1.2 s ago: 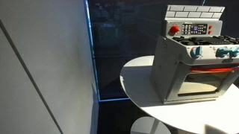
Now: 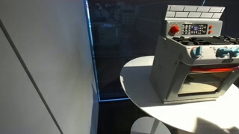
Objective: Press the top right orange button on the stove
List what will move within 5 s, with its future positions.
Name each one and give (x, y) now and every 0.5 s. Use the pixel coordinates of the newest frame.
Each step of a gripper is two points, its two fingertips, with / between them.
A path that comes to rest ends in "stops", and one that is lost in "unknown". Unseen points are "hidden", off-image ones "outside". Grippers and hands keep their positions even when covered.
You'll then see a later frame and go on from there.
black robot gripper: outside outside outside outside outside (224, 26)/(226, 27) (221, 27)/(222, 28) (218, 28)/(219, 29) (217, 27)/(218, 28) stops

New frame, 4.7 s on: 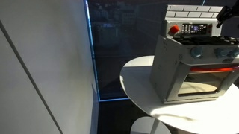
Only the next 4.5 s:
black robot gripper: (217, 27)/(218, 28) (215, 27)/(216, 28) (213, 27)/(215, 27) (212, 26)/(213, 27) (211, 26)/(213, 27) (211, 26)/(212, 27) (212, 27)/(214, 27) (222, 25)/(224, 25) (231, 22)/(233, 23) outside

